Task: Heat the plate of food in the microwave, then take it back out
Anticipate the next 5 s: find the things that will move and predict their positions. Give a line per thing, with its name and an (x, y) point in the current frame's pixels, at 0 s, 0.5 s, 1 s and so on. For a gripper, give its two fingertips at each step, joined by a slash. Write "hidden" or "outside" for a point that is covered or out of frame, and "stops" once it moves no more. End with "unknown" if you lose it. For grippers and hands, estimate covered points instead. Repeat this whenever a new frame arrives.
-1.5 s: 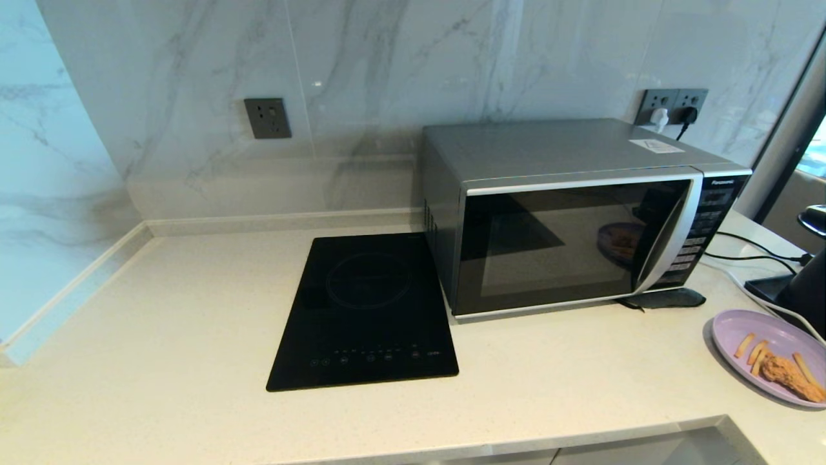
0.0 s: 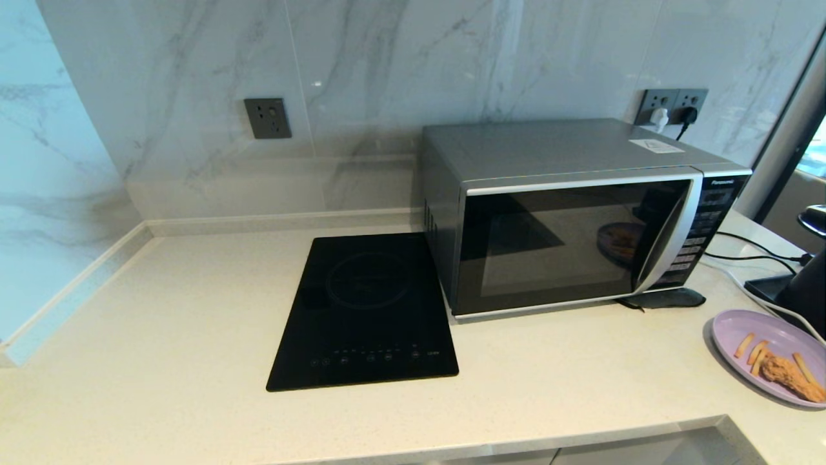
robot's right gripper: outside outside (753, 250)/(825, 256) (676, 242)/(750, 248) (658, 237)/(729, 243) (673, 241)/(744, 249) (675, 241)/(745, 250) (669, 242)/(739, 254) (665, 246)/(736, 258) (658, 231)/(725, 247) (658, 233)/(725, 250)

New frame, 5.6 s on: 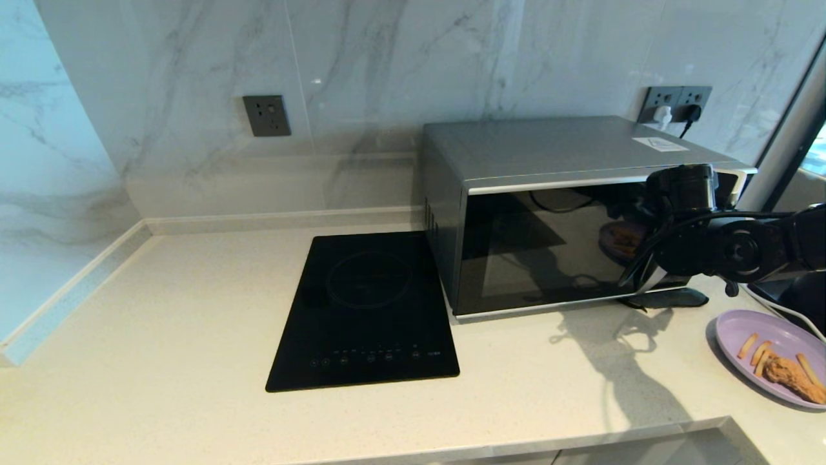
microwave door: (570, 245) (574, 245) (581, 248) (588, 252) (595, 255) stops
robot's right gripper: (677, 235)/(744, 254) (688, 244)/(727, 254) (688, 255)/(722, 264) (696, 268)/(724, 275) (706, 273)/(719, 276) (697, 275)/(742, 285) (681, 273)/(754, 289) (692, 188)/(783, 202) (708, 90)/(773, 101) (713, 119)/(715, 120) (709, 165)/(711, 166)

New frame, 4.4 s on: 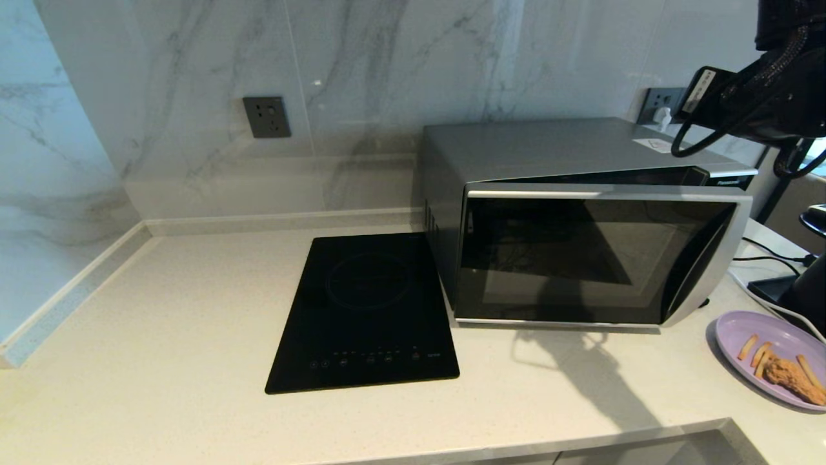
microwave door: (595, 257) (595, 257) (595, 257) (610, 269) (633, 294) (641, 319) (638, 337) (621, 351) (590, 360) (565, 361) (552, 360)
robot's right gripper: (712, 114)/(715, 115) (711, 160)/(713, 160) (703, 179)/(705, 180) (708, 199)/(710, 200) (762, 231)/(764, 232) (810, 269)/(813, 270) (783, 314)/(786, 315) (778, 359)/(780, 360) (786, 365)/(788, 366) (780, 304)/(784, 307) (769, 274)/(815, 310)

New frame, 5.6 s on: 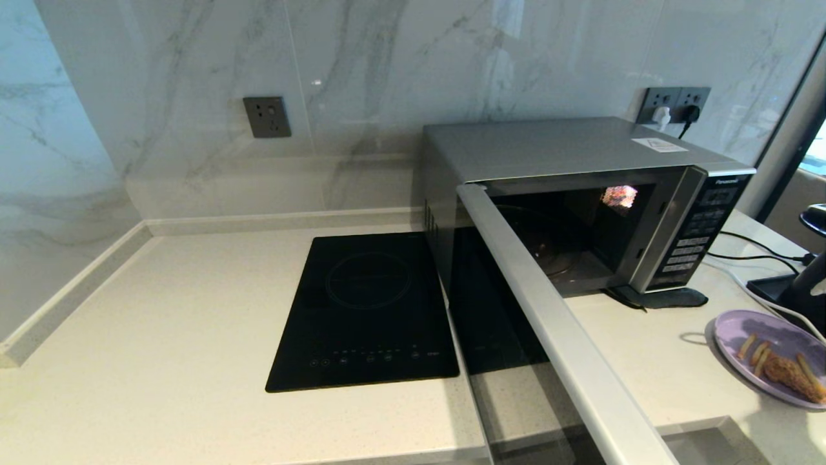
purple plate of chicken and fries: (779, 359) (779, 359) (779, 359) (779, 359) (780, 359) (787, 358) (791, 357) (792, 353) (793, 344) (783, 324) (734, 300)
robot's right gripper: (814, 292)/outside outside outside outside (823, 380)/outside outside outside outside outside outside (816, 341)/(817, 343)

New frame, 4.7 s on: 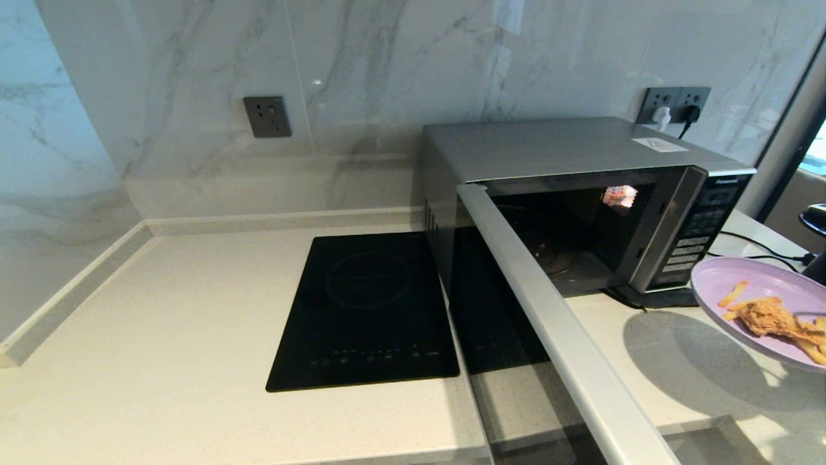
purple plate of chicken and fries: (776, 314) (698, 287) (628, 260) (594, 244) (562, 242) (550, 249) (543, 255) stops
robot's right gripper: outside (765, 324)/(767, 326) (684, 293)/(685, 295) (639, 274)/(640, 275) (598, 267)/(599, 268) (583, 277)/(584, 278) (578, 282)/(579, 283) (573, 278)/(581, 289) (571, 264)/(594, 295) (606, 255)/(642, 300) (703, 261)/(735, 299)

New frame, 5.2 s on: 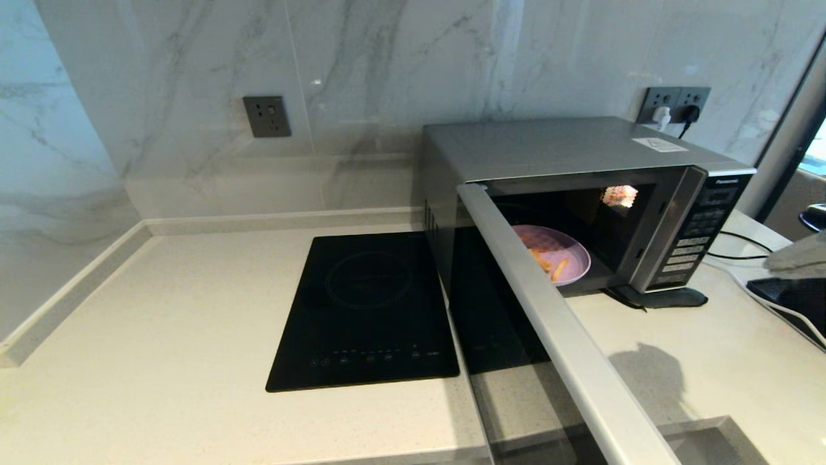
microwave door: (543, 359) (543, 359) (543, 359) (543, 359) (553, 359) (604, 355) (638, 332) (632, 294) (607, 267) (584, 250) (576, 247)
robot's right gripper: (758, 261)/(759, 263) (760, 177)/(761, 180) (661, 255)/(662, 259) (563, 400)/(565, 402) (548, 407)/(551, 408) (578, 360)/(580, 361) (623, 306)/(625, 307) (654, 272)/(656, 273) (663, 229)/(664, 230) (658, 203)/(659, 204) (646, 196)/(647, 197)

